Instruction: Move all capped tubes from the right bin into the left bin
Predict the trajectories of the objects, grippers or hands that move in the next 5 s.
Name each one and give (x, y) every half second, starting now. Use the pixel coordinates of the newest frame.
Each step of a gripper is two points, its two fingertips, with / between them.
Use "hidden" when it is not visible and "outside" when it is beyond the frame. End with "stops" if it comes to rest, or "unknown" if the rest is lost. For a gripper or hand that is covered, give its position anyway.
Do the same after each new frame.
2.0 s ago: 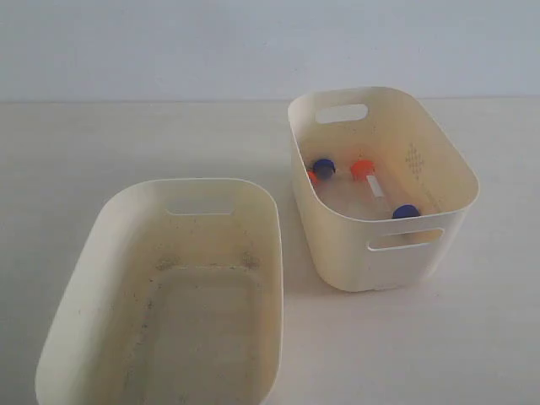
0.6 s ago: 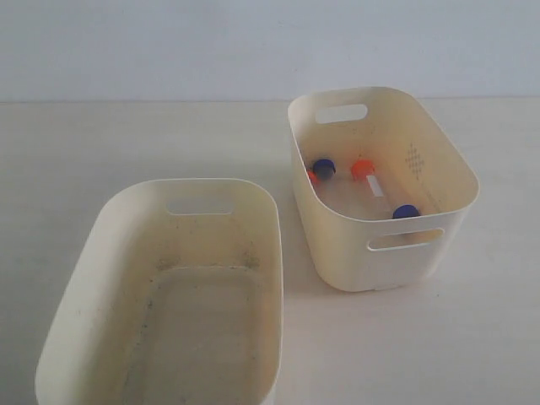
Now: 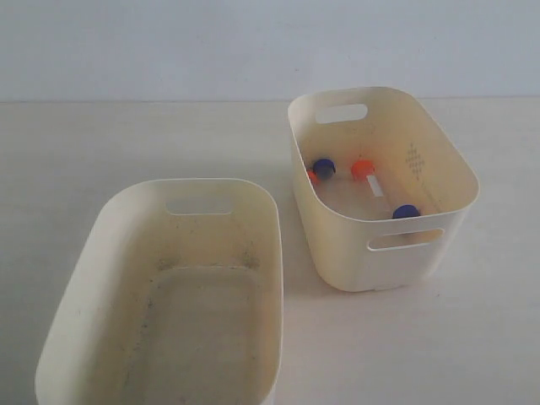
clear tube with orange cap: (372, 190) (372, 190) (372, 190) (372, 190) (372, 190) (372, 190) (372, 190) (371, 193) (369, 189) (371, 148) (350, 119)
robot's right gripper: outside outside outside (374, 86)/(374, 86) (380, 174)/(380, 174) (350, 184)/(350, 184) (362, 190)/(362, 190) (325, 205)/(372, 197) (347, 221)/(381, 215) (351, 188)/(375, 184) (364, 108)/(392, 103)

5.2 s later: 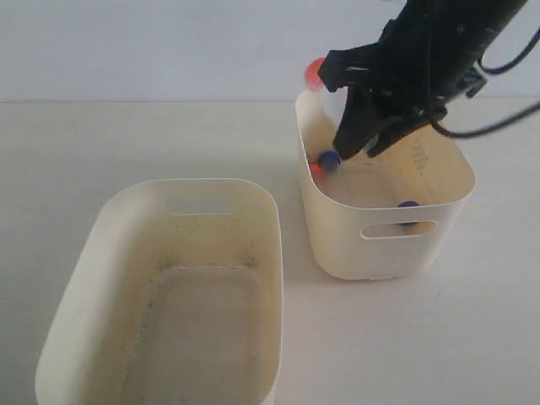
clear tube with orange cap: (339, 110) (278, 208) (217, 307) (180, 352) (160, 361) (140, 370) (132, 374) stops
clear tube with blue cap: (335, 181) hidden hidden hidden hidden (335, 181) (335, 181) (335, 181) (339, 182) (342, 183) (323, 169)
robot's right gripper: (333, 151)/(359, 150) (275, 283)/(295, 274) (156, 288)/(200, 261) (212, 123)/(214, 123) (340, 29)/(341, 29) (350, 148)/(351, 148) (361, 156)/(362, 156) (357, 168)/(357, 168) (333, 175)/(360, 176) (324, 192)/(362, 193) (328, 182)/(350, 183)

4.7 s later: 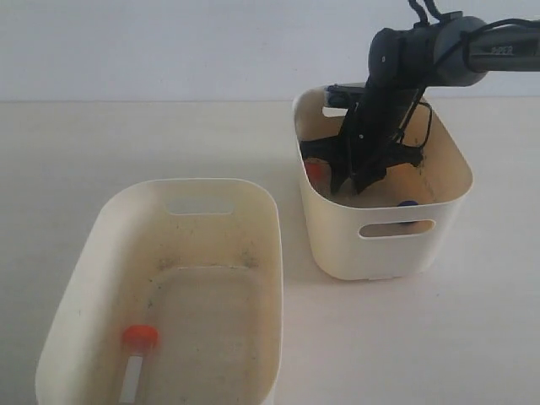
clear tube with orange cap: (132, 374) (132, 374) (132, 374) (137, 367) (138, 363) (134, 364) stops
clear tube with blue cap: (343, 183) (309, 159) (274, 135) (227, 284) (195, 401) stops
robot's right gripper: (331, 191)/(352, 192) (330, 142)/(353, 142) (282, 115)/(309, 116) (141, 337)/(172, 303) (291, 82)/(292, 81) (365, 51)/(365, 51) (349, 163)/(349, 163) (343, 169)/(343, 169) (342, 180)/(342, 180) (323, 178)/(342, 179) (310, 171)/(348, 172)

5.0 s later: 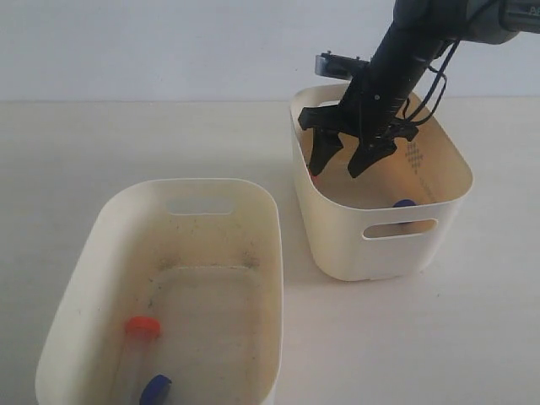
clear tube with orange cap: (322, 194) (322, 194) (322, 194) hidden (338, 193) (304, 218) (262, 250) (219, 281) (190, 306) (185, 311) (185, 311)
clear tube with blue cap: (394, 193) (394, 193) (394, 193) (393, 193) (390, 192) (388, 191) (385, 191) stops
robot's right gripper: (310, 171)/(348, 172) (311, 170)/(357, 172) (307, 170)/(363, 173) (301, 204)/(354, 205) (330, 210)/(351, 208) (316, 85)/(341, 85) (196, 38)/(230, 40) (196, 288)/(228, 268) (261, 121)/(261, 121) (373, 117)/(374, 117) (365, 174)/(365, 174)

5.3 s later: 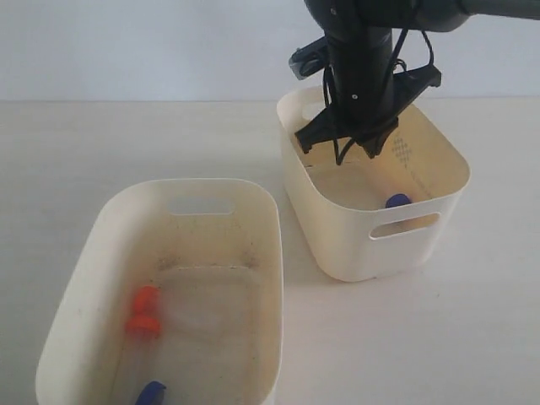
clear tube with blue cap: (384, 188) (384, 188) (383, 188) (377, 188) (377, 188) (363, 188) (347, 187) (344, 158) (294, 138) (191, 213) (240, 310)
robot's right gripper: (369, 153)/(370, 153) (370, 150)/(370, 150) (363, 178)/(363, 178) (338, 222)/(395, 193) (332, 222)/(396, 189) (332, 223)/(393, 193) (336, 225)/(362, 215) (345, 208)/(372, 198) (244, 108)/(279, 108) (175, 275)/(218, 240) (233, 198)/(235, 197)

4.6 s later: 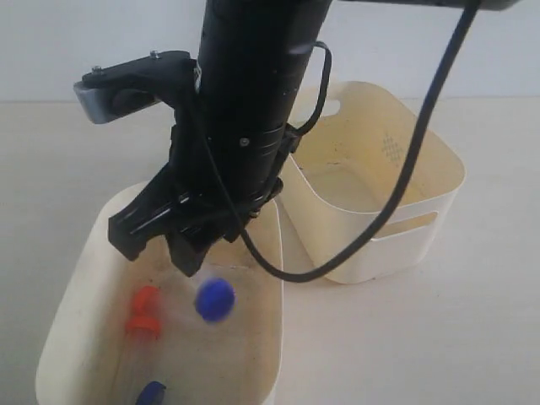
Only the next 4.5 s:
clear tube with blue cap: (198, 266) (251, 321) stops
robot's right gripper: (172, 275)/(217, 241) (247, 169)/(249, 168) outside outside outside outside outside outside outside outside

